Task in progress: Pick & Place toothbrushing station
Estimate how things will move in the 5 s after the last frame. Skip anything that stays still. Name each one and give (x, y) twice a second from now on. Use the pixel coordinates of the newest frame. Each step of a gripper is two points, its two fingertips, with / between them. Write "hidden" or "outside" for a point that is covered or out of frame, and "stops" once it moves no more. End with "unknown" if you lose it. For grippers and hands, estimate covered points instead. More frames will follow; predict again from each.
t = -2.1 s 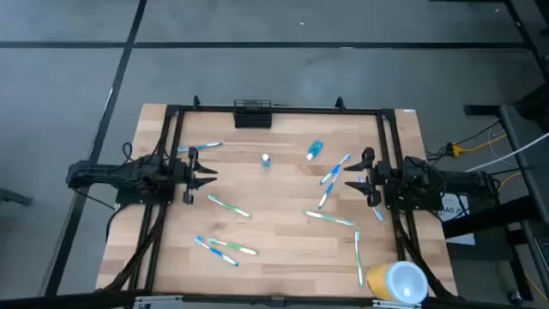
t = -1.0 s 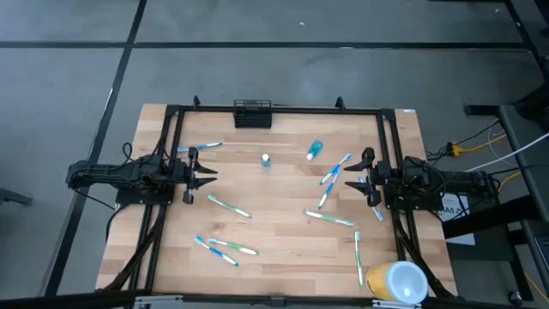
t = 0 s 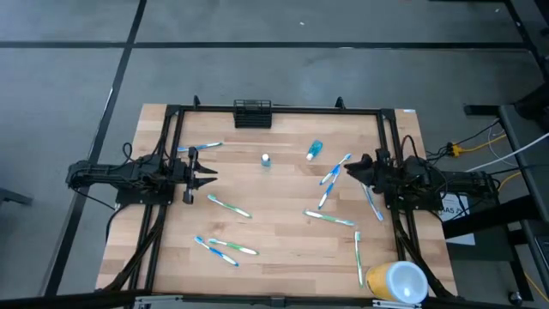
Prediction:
robot's left gripper: (219, 174)/(218, 179) (208, 163)/(206, 167) (175, 161)/(170, 165) (184, 150)/(180, 155) (185, 145)/(181, 152) (205, 139)/(202, 146) (212, 113)/(213, 117) (212, 131)/(215, 134) (226, 153)/(232, 156) (256, 154)/(262, 156) (258, 154)/(269, 157)
robot's right gripper: (347, 171)/(344, 166) (381, 142)/(370, 140) (398, 169)/(383, 155) (415, 149)/(393, 138) (379, 146)/(358, 140) (371, 134)/(354, 126) (370, 155)/(355, 141) (329, 174)/(332, 162) (345, 159)/(354, 148) (376, 162)/(381, 150) (386, 160)/(388, 148)

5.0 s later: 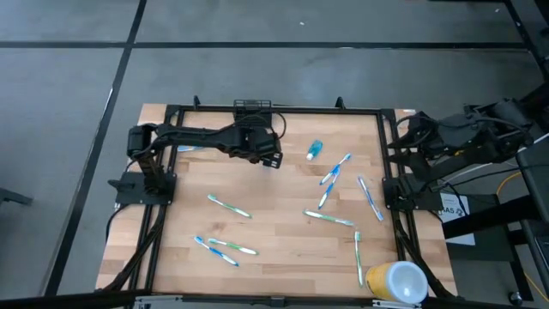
robot's left gripper: (258, 154)/(269, 157) (260, 154)/(269, 157) (261, 155)/(270, 158) (261, 154)/(270, 158) (261, 155)/(271, 158) (264, 157)/(273, 160) (266, 157)/(270, 159) (263, 149)/(268, 151) (245, 113)/(250, 113) (242, 99)/(247, 101) (246, 99)/(251, 100)

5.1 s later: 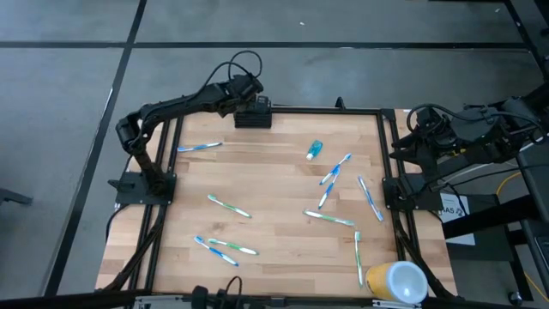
robot's left gripper: (246, 98)/(251, 98) (245, 96)/(249, 96) (248, 99)/(252, 100) (246, 99)/(251, 100) (245, 99)/(250, 100) (250, 101)/(255, 102) (248, 98)/(255, 100) (234, 90)/(241, 92) (235, 140)/(242, 144) (283, 172)/(288, 176) (303, 164)/(311, 169)

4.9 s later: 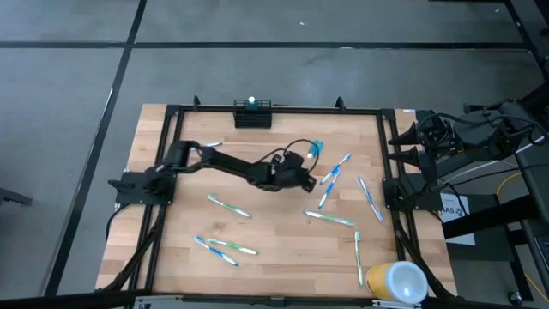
small blue mouthwash bottle: (315, 149) (315, 149) (315, 149) (314, 149) (309, 150) (269, 143) hidden hidden hidden (241, 119) (250, 110)
robot's left gripper: (301, 165)/(309, 169) (307, 154)/(315, 158) (306, 153)/(313, 158) (306, 156)/(311, 158) (301, 157)/(304, 159) (259, 150)/(263, 151) (234, 147)/(238, 148) (234, 133)/(238, 133) (233, 128)/(237, 128) (235, 119)/(239, 119) (243, 113)/(247, 113)
robot's right gripper: (387, 158)/(388, 145) (389, 157)/(390, 144) (389, 157)/(389, 144) (388, 156)/(388, 143) (388, 156)/(387, 143) (382, 160)/(380, 145) (378, 164)/(376, 148) stops

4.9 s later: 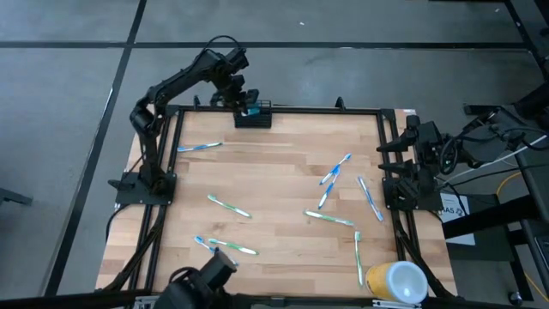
small blue mouthwash bottle: (250, 112) (248, 101) (250, 105) (261, 120) hidden (233, 184) (225, 187) (219, 186) stops
robot's left gripper: (243, 114)/(247, 114) (240, 104)/(244, 104) (243, 107)/(247, 107) (252, 122)/(256, 123) (232, 177)/(236, 180) (225, 185)/(228, 187) (212, 188)/(216, 191) (210, 185)/(213, 188) (210, 185)/(213, 188) (211, 181)/(213, 185) (213, 180)/(216, 183)

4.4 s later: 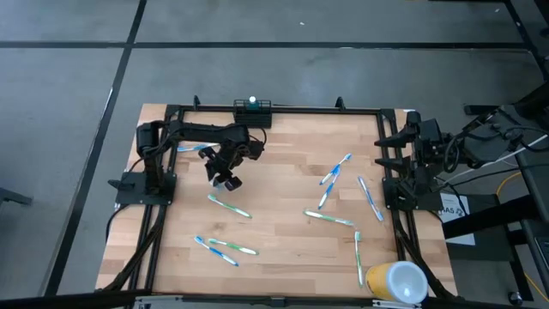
small blue mouthwash bottle: (220, 185) (221, 183) (222, 182) (223, 181) (224, 180) (226, 174) (235, 145) (244, 121) (250, 111) stops
robot's left gripper: (211, 182)/(213, 185) (213, 180)/(215, 183) (215, 179)/(218, 183) (216, 178)/(220, 181) (221, 175)/(225, 179) (219, 176)/(222, 180) (231, 162)/(235, 165) (238, 118)/(242, 120) (245, 108)/(249, 109) stops

